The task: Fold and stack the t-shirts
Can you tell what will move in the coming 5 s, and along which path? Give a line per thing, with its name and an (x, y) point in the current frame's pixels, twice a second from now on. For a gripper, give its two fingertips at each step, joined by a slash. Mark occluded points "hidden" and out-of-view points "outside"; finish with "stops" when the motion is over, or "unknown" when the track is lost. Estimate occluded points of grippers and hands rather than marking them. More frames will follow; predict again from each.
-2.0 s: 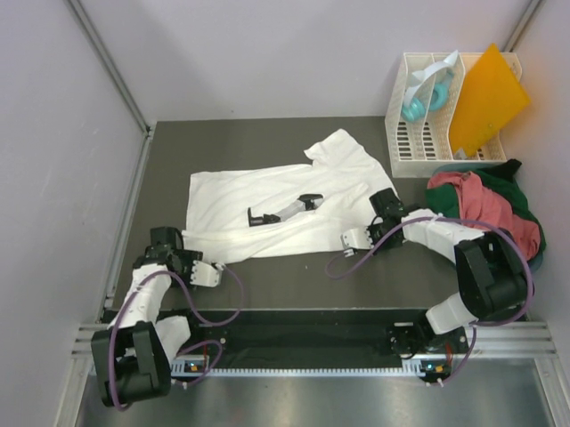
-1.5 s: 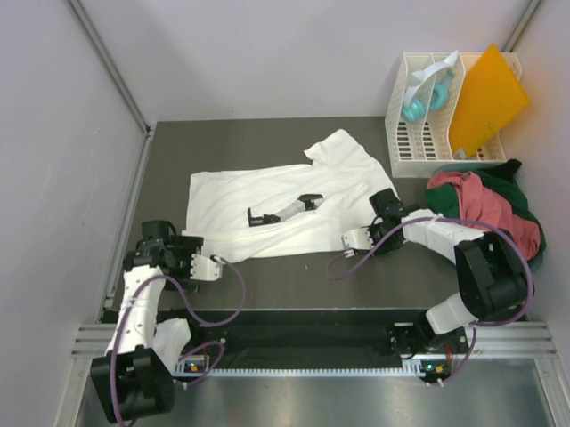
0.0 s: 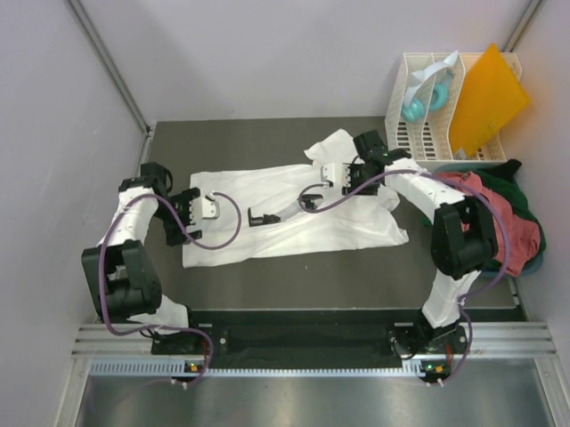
robot's left gripper: (188, 214)/(190, 242) (192, 220)/(191, 247) (207, 210)/(203, 238) (215, 229)/(210, 255) (215, 216)/(210, 243) (214, 208)/(211, 235) (212, 203)/(211, 230) (208, 197)/(209, 223) (210, 190)/(213, 217) (233, 203)/(230, 231) (232, 209)/(230, 236)
robot's right gripper: (363, 191)/(363, 179) (357, 184)/(357, 174) (354, 194)/(353, 186) (353, 193)/(353, 186) (353, 193)/(353, 187) (352, 193)/(352, 188) (350, 195)/(351, 190) (350, 196)/(350, 191) (349, 197)/(349, 192) (348, 197)/(348, 193) (346, 189)/(346, 185)

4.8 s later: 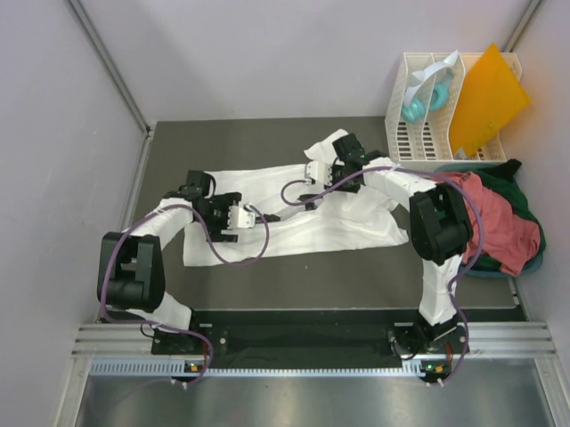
robot's left gripper: (233, 210)/(230, 237) (228, 202)/(229, 228) (223, 199)/(226, 226) (223, 200)/(225, 227) stops
robot's right gripper: (346, 189)/(346, 185) (341, 189)/(341, 185) (327, 196)/(327, 191) (328, 200)/(328, 198) (331, 200)/(331, 200) (332, 202)/(335, 190) (338, 203)/(338, 200) (339, 202)/(339, 201) (345, 200)/(345, 199) (338, 194)/(338, 193) (331, 193)/(332, 185)

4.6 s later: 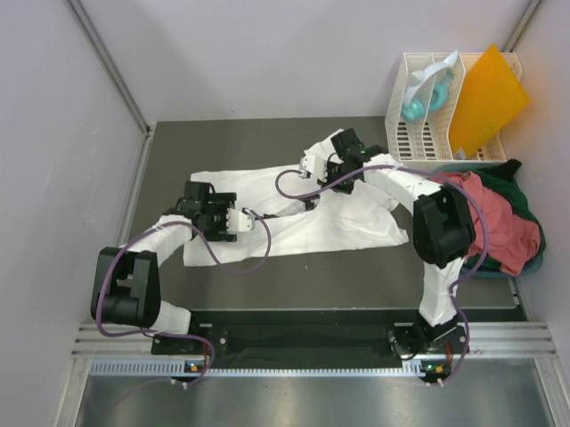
robot's left gripper: (223, 203)/(223, 230) (223, 202)/(223, 229) (219, 182)/(227, 210) (254, 162)/(262, 190) (267, 176)/(270, 205) (266, 176)/(268, 206) (267, 179)/(267, 209) (268, 181)/(268, 211) (268, 178)/(269, 208) (302, 150)/(311, 174) (315, 164)/(324, 181)
robot's right gripper: (335, 190)/(335, 190) (331, 193)/(333, 182) (343, 176)/(359, 155) (357, 167)/(371, 156) (352, 188)/(360, 181) (350, 186)/(356, 181) (355, 184)/(355, 184) (361, 169)/(361, 168) (358, 175)/(366, 165) (365, 193)/(366, 193) (372, 196)/(372, 196)

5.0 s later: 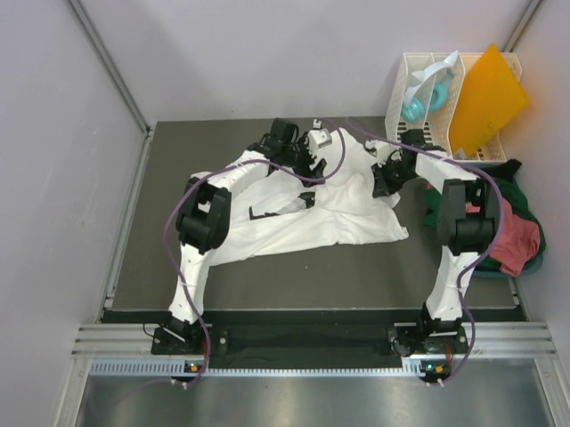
robot's left gripper: (315, 163)/(325, 181) (327, 169)/(337, 181) (341, 175)/(341, 175) (349, 181)/(349, 181) (343, 188)/(343, 188) (339, 179)/(339, 179) (331, 170)/(331, 170) (324, 178)/(324, 178) (320, 185)/(320, 185) (316, 187)/(316, 187) (311, 183)/(311, 183)

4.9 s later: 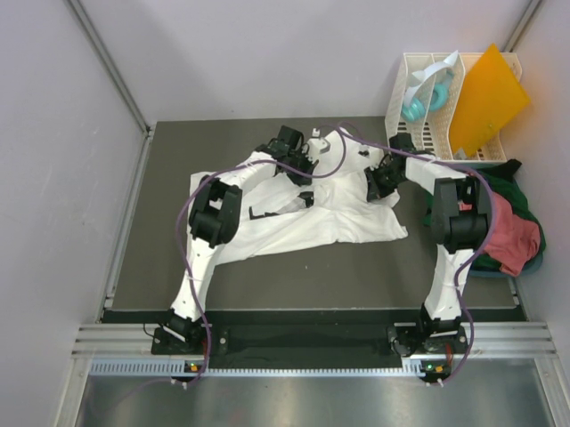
robot's left gripper: (310, 183)/(310, 183) (316, 185)/(316, 185) (318, 192)/(318, 192) (318, 192)/(318, 192) (308, 188)/(308, 188) (296, 183)/(301, 190) (260, 143)/(277, 166) (231, 218)/(235, 248) (212, 242)/(213, 271) (204, 256)/(204, 261) (185, 258)/(185, 258)
robot's right gripper: (367, 200)/(368, 200) (367, 200)/(368, 200) (367, 200)/(368, 200) (367, 200)/(367, 200) (367, 200)/(367, 200) (366, 200)/(367, 199) (365, 196)/(375, 187) (382, 221)/(385, 204) (389, 244)/(389, 227) stops

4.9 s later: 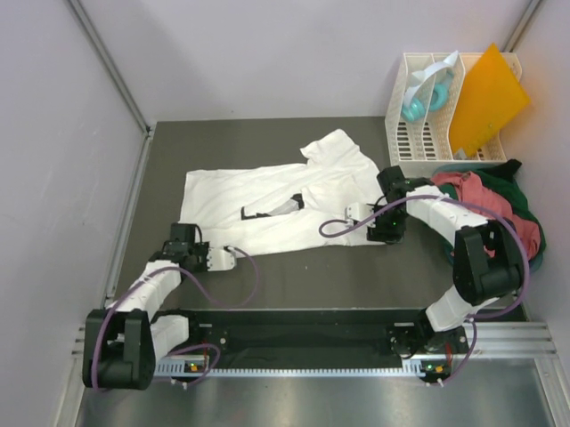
robot's left gripper: (191, 258)/(191, 258) (177, 246)/(178, 260) (180, 250)/(180, 250) (183, 237)/(183, 237) (180, 243)/(180, 255) (183, 244)/(183, 244) (184, 248)/(184, 248) (181, 245)/(181, 246) (179, 219)/(182, 235) (199, 250)/(197, 270) (198, 253)/(198, 255)
robot's right gripper: (389, 243)/(388, 226) (389, 241)/(387, 225) (374, 223)/(374, 221) (371, 232)/(370, 232) (371, 233)/(371, 233) (370, 235)/(370, 235) (377, 237)/(377, 237) (380, 237)/(380, 232) (373, 225)/(373, 208) (367, 259)/(364, 239) (361, 245)/(360, 235)

